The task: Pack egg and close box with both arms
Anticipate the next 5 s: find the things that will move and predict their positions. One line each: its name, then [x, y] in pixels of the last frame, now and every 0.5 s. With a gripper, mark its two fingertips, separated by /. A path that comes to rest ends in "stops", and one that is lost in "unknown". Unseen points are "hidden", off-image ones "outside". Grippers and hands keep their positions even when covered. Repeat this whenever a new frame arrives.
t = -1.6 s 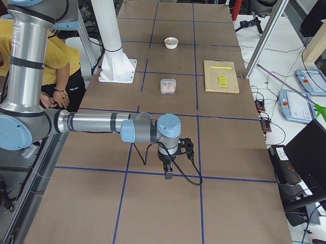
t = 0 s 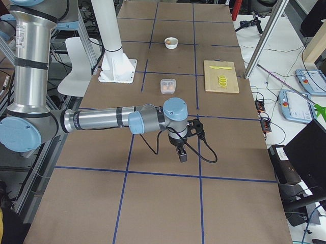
robot's left gripper: outside outside [196, 12]/[189, 14] [184, 30]/[178, 31] [177, 38]/[171, 39] [176, 38]/[170, 39] [175, 38]/[170, 40] [173, 40]/[168, 42] [174, 43]/[168, 44] stops

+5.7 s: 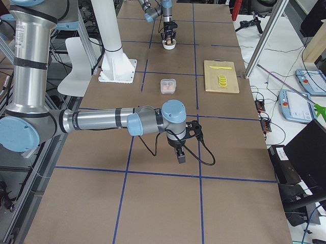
brown egg: [169, 42] [174, 39] [179, 42] [178, 53] [174, 65] [170, 75] [170, 79] [171, 83] stops
robot's left gripper: [172, 44]/[168, 45] [178, 39]/[173, 41] [183, 43]/[178, 44] [184, 53]/[178, 54] [177, 68]/[172, 69] [173, 77]/[169, 79] [170, 80]/[166, 81] [170, 80]/[165, 81] [172, 78]/[164, 80] [177, 70]/[169, 71] [189, 45]/[183, 48]

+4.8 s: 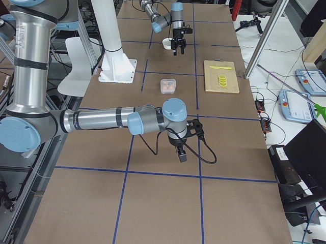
robot's left gripper: [184, 55]/[176, 56] [200, 28]/[194, 33] [208, 2]/[202, 9] outside outside stops
robot's right gripper: [177, 143]/[182, 159] [176, 143]/[181, 159] [175, 142]/[180, 159] [175, 142]/[180, 158] [176, 131]/[180, 147] [174, 113]/[175, 123] [171, 96]/[171, 96] [173, 80]/[173, 80] [178, 80]/[177, 84] [181, 87]/[181, 97] [176, 116]/[179, 129]

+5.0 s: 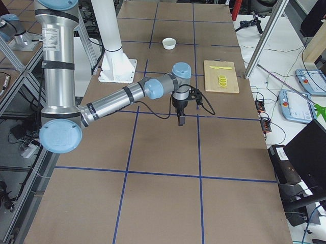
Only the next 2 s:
robot's right gripper: [177, 114]/[180, 126] [159, 144]/[159, 159] [153, 157]/[149, 174] [156, 163]/[152, 180] [158, 157]/[154, 174]

